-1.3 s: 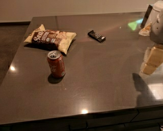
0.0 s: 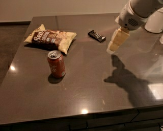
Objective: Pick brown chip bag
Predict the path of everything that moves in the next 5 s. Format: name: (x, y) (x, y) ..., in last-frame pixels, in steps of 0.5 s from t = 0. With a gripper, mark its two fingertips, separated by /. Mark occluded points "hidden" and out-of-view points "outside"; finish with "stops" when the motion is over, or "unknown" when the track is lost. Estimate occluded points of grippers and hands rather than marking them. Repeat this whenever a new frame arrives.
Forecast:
brown chip bag: (50, 39) (50, 39) (50, 39) (50, 39) (50, 39) (50, 39) (50, 39) (50, 39) (51, 37) (51, 35) (51, 32)
robot gripper: (109, 53)/(110, 45) (98, 51)/(98, 43) (86, 49)/(87, 41) (76, 47)/(77, 40) (67, 47)/(69, 39) (59, 47)/(61, 39) (56, 48)/(59, 39) (55, 48)/(58, 40) (57, 46)/(59, 39) (59, 42)/(61, 38) (61, 38)/(62, 36)

